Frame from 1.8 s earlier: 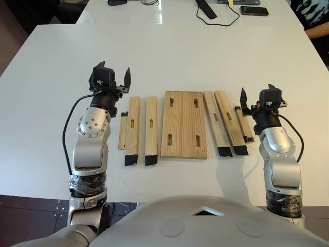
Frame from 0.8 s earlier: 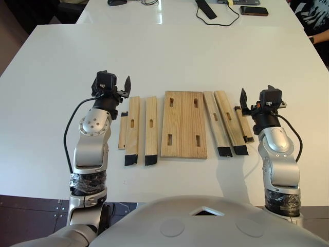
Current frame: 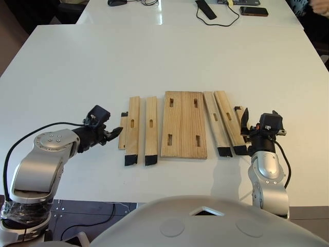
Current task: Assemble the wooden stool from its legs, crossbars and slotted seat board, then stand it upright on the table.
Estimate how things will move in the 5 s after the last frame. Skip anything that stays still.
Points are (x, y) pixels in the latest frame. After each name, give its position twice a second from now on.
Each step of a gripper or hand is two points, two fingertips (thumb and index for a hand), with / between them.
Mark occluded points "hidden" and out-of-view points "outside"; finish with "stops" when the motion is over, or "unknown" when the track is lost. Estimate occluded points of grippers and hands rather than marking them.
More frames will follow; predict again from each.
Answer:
short wooden crossbar: (123, 131) (124, 131) (124, 131) (123, 131) (121, 131) (117, 128) (113, 125) (123, 86) (167, 50) (206, 84) (208, 97)
left gripper: (108, 120)/(123, 128) (112, 121)/(126, 128) (113, 121)/(127, 129) (110, 122)/(123, 130) (108, 123)/(121, 130) (106, 123)/(117, 130) (105, 124)/(113, 130) (115, 90)/(122, 98) (153, 59)/(159, 72) (188, 94)/(190, 108) (190, 102)/(191, 117)
right gripper: (247, 108)/(273, 110) (247, 108)/(273, 110) (246, 108)/(273, 111) (245, 111)/(271, 113) (244, 112)/(270, 114) (244, 111)/(269, 114) (243, 111)/(268, 113) (245, 99)/(270, 100) (228, 85)/(244, 71) (197, 95)/(199, 60) (196, 102)/(197, 76)
human hand: (313, 7)/(310, 3) (277, 8)/(274, 11) (266, 6)/(263, 12) (292, 3)/(289, 2) (278, 2)/(276, 0) outside outside outside outside outside (287, 4)/(287, 0)

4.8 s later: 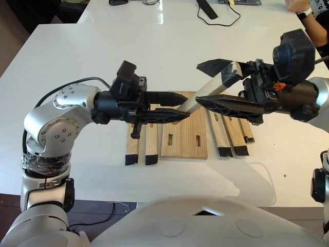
short wooden crossbar: (207, 94) (210, 101) (227, 93) (251, 103) (246, 112) (241, 121) (237, 120) (236, 119) (235, 117) stops
wooden leg with black tip: (231, 122) (231, 122) (231, 122) (231, 124) (230, 129) (230, 134) (229, 136) (228, 135) (227, 131) stops
left gripper: (189, 99)/(190, 114) (192, 105)/(193, 120) (179, 92)/(183, 107) (176, 102)/(181, 115) (178, 106)/(183, 118) (180, 110)/(186, 122) (183, 115)/(187, 128) (183, 118)/(187, 131) (182, 117)/(186, 130) stops
right gripper: (196, 99)/(197, 67) (197, 105)/(197, 90) (219, 96)/(221, 85) (244, 108)/(245, 97) (239, 116)/(239, 106) (234, 125)/(234, 115) (229, 128)/(229, 118) (229, 121)/(231, 109) (230, 99)/(236, 84) (219, 91)/(227, 78) (221, 93)/(230, 83)

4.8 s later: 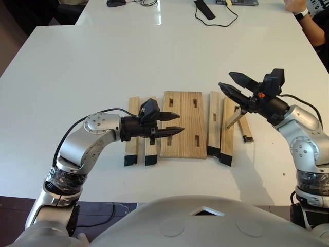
short wooden crossbar: (236, 117) (239, 116) (241, 115) (241, 115) (243, 112) (247, 105) (245, 105) (245, 104) (252, 76) (244, 52) (237, 54)
wooden leg with black tip: (227, 131) (228, 130) (229, 129) (229, 129) (232, 126) (238, 120) (237, 120) (236, 120) (231, 92) (198, 75) (178, 78)
left gripper: (180, 116)/(185, 129) (179, 118)/(183, 130) (177, 120)/(182, 131) (178, 121)/(183, 132) (177, 122)/(184, 133) (176, 123)/(183, 134) (175, 122)/(182, 132) (175, 121)/(181, 132) (171, 101)/(178, 110) (176, 78)/(185, 91) (183, 80)/(194, 94)
right gripper: (218, 83)/(229, 73) (226, 114)/(234, 102) (231, 142)/(237, 129) (217, 146)/(226, 133) (216, 146)/(227, 132) (232, 140)/(242, 125) (237, 131)/(250, 122) (235, 132)/(249, 126) (230, 112)/(245, 105) (211, 108)/(224, 94) (203, 119)/(212, 100)

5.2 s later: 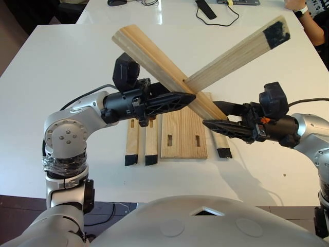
short wooden crossbar: (237, 56) (236, 68) (180, 100) (179, 121) (184, 131) (185, 129) (186, 131) stops
wooden leg with black tip: (133, 130) (133, 130) (133, 130) (133, 130) (133, 130) (133, 130) (133, 130) (134, 130) (130, 124) (128, 117) (130, 104)
wooden leg with black tip: (175, 79) (176, 90) (134, 102) (141, 119) (147, 126) (149, 126) stops
left gripper: (184, 84)/(196, 96) (183, 94)/(195, 107) (147, 108)/(153, 120) (150, 122)/(155, 133) (156, 128)/(159, 139) (153, 131)/(158, 145) (132, 116)/(136, 134) (127, 132)/(135, 146) (121, 126)/(129, 139) (117, 119)/(125, 130) (118, 109)/(126, 118)
right gripper: (203, 122)/(211, 102) (204, 136)/(212, 112) (227, 117)/(233, 105) (220, 122)/(226, 111) (217, 122)/(224, 112) (213, 126)/(220, 115) (219, 129)/(227, 118) (225, 129)/(234, 120) (223, 132)/(232, 122) (222, 133)/(232, 123) (226, 126)/(236, 117)
human hand: (285, 3)/(285, 0) (285, 3)/(285, 0) (285, 3)/(285, 0) (285, 3)/(285, 0) (285, 4)/(285, 0) (279, 5)/(279, 1) (282, 4)/(282, 0) stops

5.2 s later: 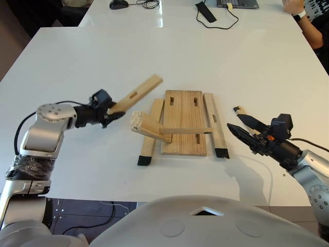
wooden leg with black tip: (131, 99) (166, 31) (200, 23) (224, 36) (231, 45) (232, 50) (240, 73) (248, 95) (242, 108) (236, 122) (236, 130)
left gripper: (118, 104)/(126, 113) (142, 46)/(154, 63) (175, 31)/(185, 57) (179, 54)/(186, 81) (174, 67)/(180, 93) (176, 73)/(180, 97) (154, 85)/(158, 108) (133, 98)/(135, 118) (137, 111)/(139, 131) (141, 124)/(144, 144) (142, 128)/(145, 147)
right gripper: (227, 123)/(237, 115) (235, 93)/(243, 81) (228, 66)/(231, 48) (213, 62)/(221, 47) (213, 62)/(213, 35) (210, 64)/(210, 42) (222, 84)/(224, 65) (233, 104)/(238, 87) (228, 118)/(232, 100) (222, 131)/(225, 113) (222, 138)/(225, 121)

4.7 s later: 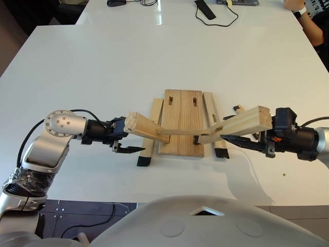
short wooden crossbar: (184, 132) (183, 132) (183, 131) (183, 130) (184, 131) (183, 131) (183, 131) (182, 132) (181, 129) (179, 125) (178, 125)
wooden leg with black tip: (234, 127) (237, 132) (237, 130) (235, 131) (234, 130) (230, 129) (225, 127) (220, 125) (217, 122) (215, 118) (213, 117)
slotted wooden seat board: (182, 123) (182, 123) (182, 123) (182, 122) (184, 122) (183, 123) (181, 124) (178, 124) (176, 124) (176, 120) (175, 120)
left gripper: (142, 129)/(145, 149) (142, 127)/(145, 147) (142, 124)/(145, 143) (142, 121)/(145, 140) (142, 122)/(145, 141) (147, 123)/(149, 142) (152, 124)/(153, 144) (157, 124)/(157, 146) (155, 121)/(155, 142) (145, 99)/(145, 120) (158, 61)/(164, 82)
right gripper: (220, 136)/(223, 118) (223, 140)/(226, 122) (224, 139)/(227, 121) (222, 139)/(224, 122) (222, 140)/(223, 122) (218, 140)/(218, 122) (214, 138)/(213, 121) (209, 137)/(207, 120) (207, 133)/(204, 117) (205, 129)/(203, 113) (204, 128)/(201, 113)
human hand: (284, 3)/(284, 0) (282, 3)/(282, 0) (281, 4)/(281, 0) (282, 4)/(282, 0) (284, 4)/(284, 0) (283, 4)/(283, 0) (282, 4)/(282, 0) (281, 4)/(281, 0) (279, 5)/(279, 0) (277, 6)/(277, 1) (275, 6)/(275, 1)

